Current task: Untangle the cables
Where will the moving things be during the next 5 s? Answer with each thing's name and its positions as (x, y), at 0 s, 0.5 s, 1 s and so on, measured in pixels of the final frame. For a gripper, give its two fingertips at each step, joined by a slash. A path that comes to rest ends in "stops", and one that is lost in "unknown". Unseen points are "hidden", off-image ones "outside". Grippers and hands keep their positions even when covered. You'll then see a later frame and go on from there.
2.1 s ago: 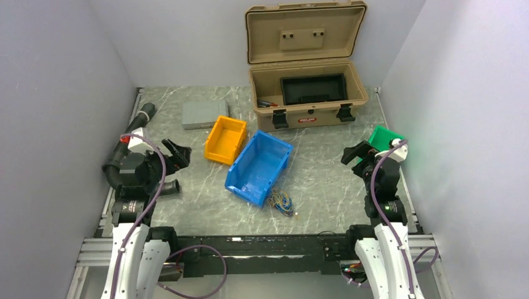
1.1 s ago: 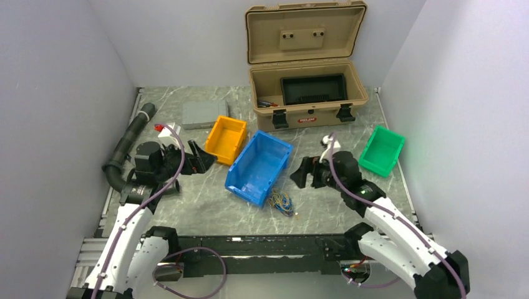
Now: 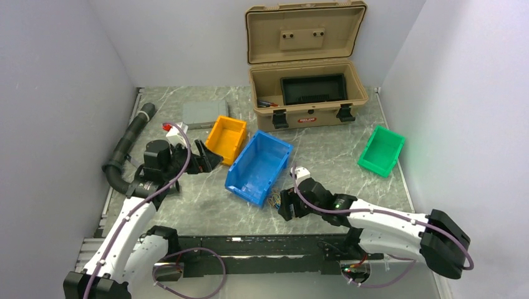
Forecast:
blue plastic bin: (259, 168) (259, 168) (259, 168) (258, 169) (272, 164) (286, 158) (294, 154) (296, 155) (299, 162) (309, 171) (310, 171)
bundle of blue, yellow and purple cables: (282, 202) (282, 196) (290, 161) (275, 157) (282, 149) (289, 141) (284, 134) (270, 157) (300, 160) (310, 160) (274, 159)
robot's left gripper: (205, 159)/(222, 158) (211, 164)/(228, 163) (211, 165)/(228, 165) (205, 164)/(224, 165) (204, 164)/(223, 165) (204, 165)/(223, 166) (211, 169)/(229, 169) stops
robot's right gripper: (279, 211)/(295, 204) (288, 200)/(289, 200) (297, 172)/(298, 172) (267, 167)/(268, 167) (286, 153)/(287, 153) (311, 147)/(312, 148) (290, 140)/(290, 140) (270, 161)/(271, 161) (308, 168)/(309, 168) (316, 161)/(317, 161) (272, 164)/(273, 164)

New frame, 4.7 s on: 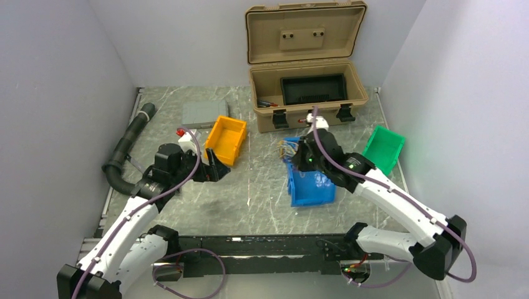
bundle of blue, yellow and purple cables: (289, 152) (260, 166) (286, 156) (266, 161) (260, 178) (262, 178) (262, 178) (264, 177) (264, 176) (262, 175) (256, 175)
robot's left gripper: (211, 168)/(229, 169) (209, 164)/(228, 165) (208, 166)/(227, 167) (213, 165)/(230, 167) (214, 167)/(231, 169) (233, 177)/(249, 178) (247, 178)/(260, 175) (259, 177)/(259, 177) (255, 177)/(258, 177) (243, 177)/(250, 177) (235, 179)/(245, 179)
robot's right gripper: (294, 159)/(295, 159) (266, 169)/(267, 169) (290, 159)/(291, 159) (273, 161)/(273, 161) (260, 172)/(276, 170) (273, 175)/(285, 172) (278, 174)/(290, 171) (277, 175)/(289, 172) (271, 178)/(282, 176) (268, 179)/(275, 177) (264, 181)/(264, 181)

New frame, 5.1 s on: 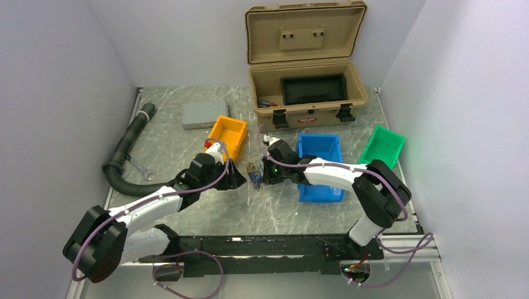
bundle of blue, yellow and purple cables: (255, 175) (252, 175) (253, 183) (253, 183) (255, 181) (251, 180) (247, 179) (246, 189) (244, 191) (249, 182) (261, 177)
robot's left gripper: (235, 180)/(245, 180) (236, 183)/(250, 182) (237, 183)/(250, 182) (240, 183)/(250, 183) (249, 177)/(251, 177) (239, 175)/(239, 175) (228, 178)/(228, 178) (233, 189)/(233, 189) (234, 190)/(234, 190) (227, 183)/(227, 183) (227, 187)/(231, 188)
robot's right gripper: (263, 181)/(263, 180) (259, 182)/(260, 182) (260, 188)/(260, 188) (260, 189)/(260, 189) (260, 189)/(260, 189) (267, 183)/(268, 183) (274, 177)/(275, 177) (256, 184)/(269, 179) (248, 190)/(256, 186) (275, 173)/(276, 173) (284, 169)/(284, 169)

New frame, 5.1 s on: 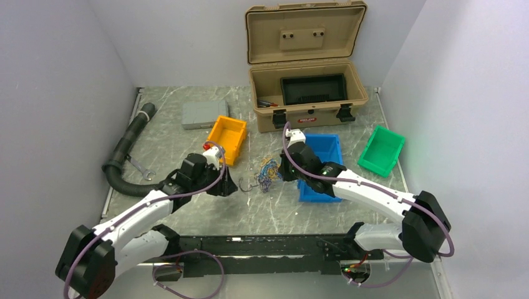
bundle of blue, yellow and purple cables: (264, 175) (257, 181) (252, 186) (253, 186) (256, 186) (257, 181) (263, 179) (261, 174) (257, 173) (249, 170) (248, 173)
robot's left gripper: (226, 185)/(236, 188) (231, 161)/(244, 167) (250, 171)/(258, 176) (256, 173)/(256, 173) (253, 182)/(253, 182) (255, 173)/(255, 173) (260, 172)/(260, 172) (254, 168)/(254, 168) (245, 169)/(246, 169) (224, 164)/(225, 164) (229, 168)/(229, 168)
robot's right gripper: (280, 169)/(280, 169) (268, 175)/(269, 175) (263, 174)/(264, 174) (267, 167)/(267, 166) (270, 159)/(283, 156) (268, 178)/(283, 173) (261, 176)/(263, 174) (270, 170)/(271, 170) (281, 170)/(282, 170) (286, 164)/(287, 164) (276, 168)/(283, 167)

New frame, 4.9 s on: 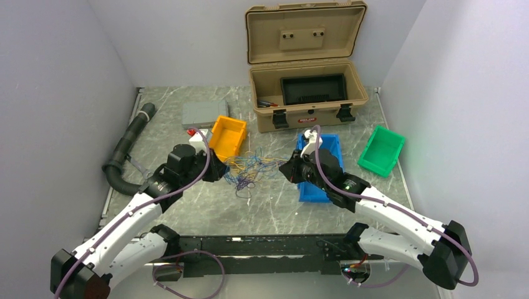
bundle of blue, yellow and purple cables: (249, 172) (248, 180) (250, 180) (251, 175) (252, 172) (245, 182) (247, 189) (253, 187) (258, 174) (266, 166) (271, 161)
robot's left gripper: (227, 167)/(228, 167) (241, 171)/(241, 171) (246, 169)/(247, 169) (219, 163)/(220, 163) (218, 163)/(219, 163) (234, 167)/(235, 168) (244, 173)/(244, 173) (237, 162)/(247, 171) (229, 162)/(242, 169) (234, 181)/(249, 184) (246, 186)/(257, 186)
robot's right gripper: (280, 167)/(282, 167) (259, 180)/(274, 170) (257, 184)/(262, 179) (280, 166)/(281, 166) (286, 163)/(287, 163) (268, 171)/(282, 166) (252, 188)/(261, 177) (257, 173)/(257, 172) (263, 157)/(264, 157) (272, 148)/(272, 148) (280, 144)/(280, 144)

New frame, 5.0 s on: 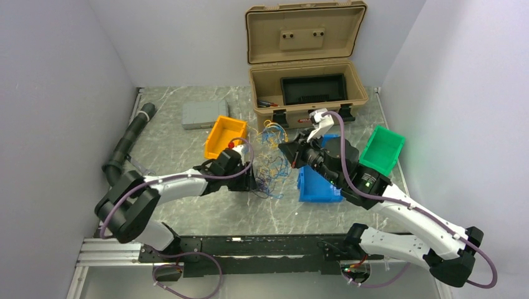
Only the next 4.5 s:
bundle of blue, yellow and purple cables: (271, 161) (285, 159) (270, 166) (250, 179) (250, 177) (249, 177) (246, 174) (253, 175) (261, 176) (263, 177)
robot's left gripper: (246, 187)/(257, 188) (252, 187)/(252, 187) (218, 165)/(218, 165) (229, 166)/(229, 166) (238, 171)/(238, 171) (231, 158)/(231, 158) (200, 139)/(200, 139) (168, 138)/(168, 138) (141, 143)/(141, 143) (150, 143)/(150, 143)
robot's right gripper: (280, 144)/(281, 144) (300, 140)/(301, 140) (289, 147)/(289, 146) (249, 185)/(260, 172) (237, 190)/(245, 173) (244, 180)/(245, 180) (267, 172)/(268, 172) (296, 166)/(296, 166) (317, 165)/(318, 165) (324, 160)/(324, 160)

